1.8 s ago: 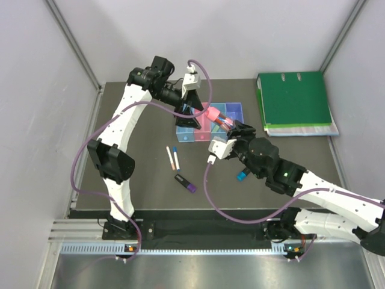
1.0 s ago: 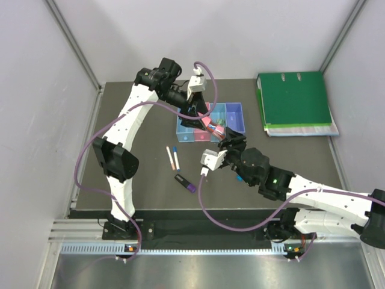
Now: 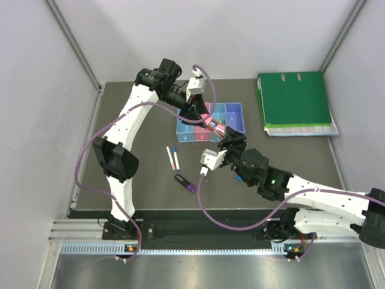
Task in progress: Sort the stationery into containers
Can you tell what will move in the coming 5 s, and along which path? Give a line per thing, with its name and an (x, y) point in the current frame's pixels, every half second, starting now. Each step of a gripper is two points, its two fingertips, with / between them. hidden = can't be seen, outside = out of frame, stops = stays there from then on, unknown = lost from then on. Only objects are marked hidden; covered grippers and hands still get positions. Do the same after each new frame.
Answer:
pink-capped pencil tube: (214, 126) (207, 126) (200, 125) (193, 125) (187, 119) (184, 107) (187, 105) (187, 110) (185, 114) (184, 119) (186, 122)
robot's left gripper: (210, 117)/(207, 126) (209, 119)/(206, 128) (207, 120)/(205, 128) (192, 117)/(192, 124) (187, 106)/(189, 114) (184, 97)/(188, 104) (186, 94)/(190, 101) (186, 100)/(190, 107) (185, 100)/(189, 106) (182, 90)/(188, 99) (172, 98)/(178, 110)
robot's right gripper: (223, 137)/(226, 128) (221, 140)/(225, 125) (220, 139)/(225, 124) (221, 137)/(228, 120) (224, 134)/(232, 117) (233, 124)/(242, 108) (237, 122)/(248, 106) (238, 122)/(248, 106) (238, 123)/(249, 107) (240, 122)/(251, 106) (243, 126)/(254, 108)

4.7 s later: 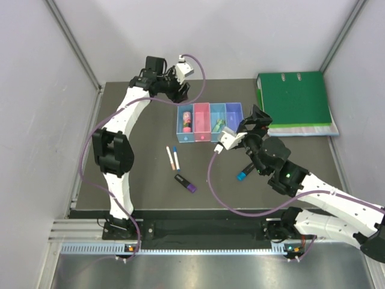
robot's left gripper: (181, 88)/(187, 98) (168, 130)/(171, 145) (171, 154)/(170, 170) (163, 146)/(164, 162) (164, 145)/(165, 161) (177, 159)/(171, 173) (183, 173)/(173, 184) (188, 180)/(178, 189) (188, 180)/(182, 187) (187, 180)/(184, 184) (185, 177)/(183, 181)
robot's right gripper: (242, 121)/(253, 105) (243, 144)/(251, 121) (252, 176)/(249, 154) (249, 175)/(241, 156) (248, 176)/(238, 159) (249, 172)/(241, 158) (246, 169)/(242, 163) (245, 169)/(242, 164) (248, 167)/(245, 160) (249, 170)/(243, 157) (246, 169)/(237, 155)

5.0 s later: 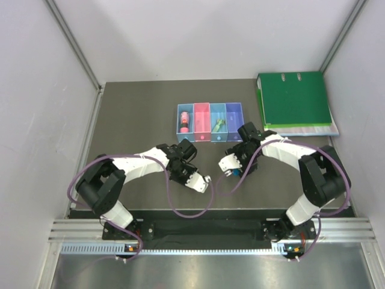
purple-capped black highlighter: hidden hidden hidden hidden hidden hidden (199, 110) (202, 116) (203, 120) (200, 122) (198, 123)
blue-capped black highlighter: (243, 168) (243, 167) hidden hidden (241, 165) (248, 160) (256, 143) (259, 132) (260, 129) (257, 123) (245, 115)
robot's left gripper: (186, 178)/(183, 182) (184, 171)/(182, 176) (186, 159)/(185, 164) (186, 153)/(185, 158) (182, 142)/(183, 147) (186, 129)/(188, 133) (193, 111)/(197, 115) (200, 116)/(203, 118) (203, 119)/(206, 120) (200, 114)/(210, 117) (192, 104)/(201, 109)
robot's right gripper: (246, 169)/(237, 155) (246, 168)/(237, 158) (252, 171)/(243, 163) (250, 169)/(244, 164) (247, 167)/(245, 163) (249, 159)/(248, 155) (261, 150)/(263, 146) (262, 137)/(265, 133) (262, 133)/(266, 129) (260, 129)/(264, 125) (245, 122)/(249, 119)

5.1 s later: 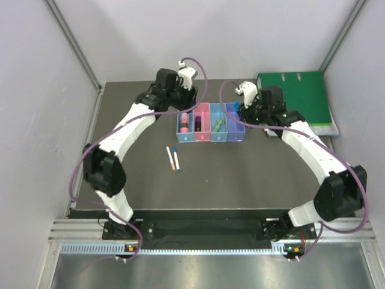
blue-capped black highlighter: (242, 113) (211, 108) (201, 115) (203, 121) stops
orange-capped white pen: (170, 158) (170, 158) (170, 158) (170, 158) (170, 158) (170, 158) (170, 158) (171, 158) (170, 158) (167, 158) (161, 158)
robot's left gripper: (187, 101)/(196, 106) (172, 112)/(181, 120) (165, 117)/(173, 128) (165, 126)/(173, 137) (167, 137)/(171, 151) (164, 151)/(172, 158) (162, 156)/(171, 160) (165, 153)/(173, 157) (165, 153)/(173, 156) (167, 156)/(168, 157) (163, 158)/(163, 158)
robot's right gripper: (241, 120)/(245, 117) (211, 115)/(214, 113) (200, 121)/(203, 119) (198, 122)/(205, 118) (202, 112)/(210, 108) (214, 103)/(222, 97) (217, 102)/(225, 97) stops

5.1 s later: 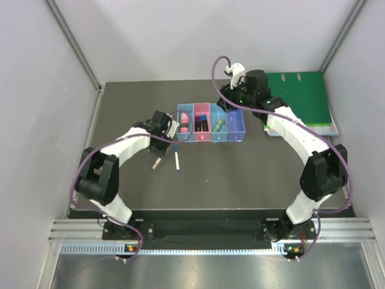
orange-capped white pen: (160, 158) (160, 141) hidden hidden hidden hidden hidden hidden hidden (203, 132) (233, 105)
robot's left gripper: (161, 156)/(161, 156) (163, 139)/(163, 139) (174, 127)/(174, 127) (185, 128)/(185, 128) (195, 127)/(195, 127) (197, 131)/(197, 131) (194, 136)/(194, 136) (194, 136)/(194, 136) (194, 133)/(194, 144) (184, 132)/(187, 143) (181, 150)/(185, 158)
robot's right gripper: (218, 103)/(226, 98) (217, 117)/(224, 111) (215, 130)/(220, 126) (208, 130)/(212, 127) (204, 134)/(207, 130) (202, 136)/(205, 132) (201, 137)/(204, 134) (200, 138)/(201, 137) (200, 139)/(201, 138) (207, 133)/(208, 133) (235, 107)/(237, 106)

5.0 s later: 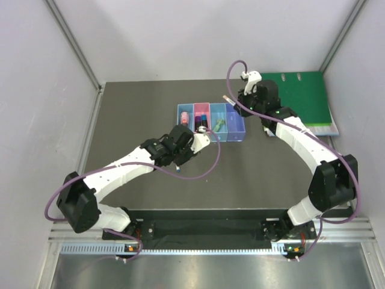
orange-capped white pen: (233, 104) (241, 104) (241, 107) (241, 108) (241, 110) (239, 119) (232, 123) stops
blue-capped white pen: (176, 159) (176, 159) (176, 159) (176, 159) (178, 159) (179, 159) (178, 156) (185, 141) (209, 119) (230, 109) (235, 112)
robot's left gripper: (181, 150)/(185, 158) (171, 162)/(176, 165) (173, 161)/(181, 166) (170, 163)/(179, 168) (174, 164)/(177, 165) (175, 164)/(177, 165) (174, 161)/(176, 161) (179, 150)/(180, 151) (204, 122)/(205, 122) (230, 116)/(231, 116) (233, 117)/(234, 118)
robot's right gripper: (235, 107)/(237, 106) (242, 107)/(244, 106) (242, 110)/(243, 109) (240, 110)/(242, 110) (240, 111)/(241, 111) (239, 121)/(241, 120) (233, 122)/(236, 121) (231, 121)/(237, 118) (257, 96)/(275, 92) (264, 96)/(286, 92) (262, 97)/(285, 95)

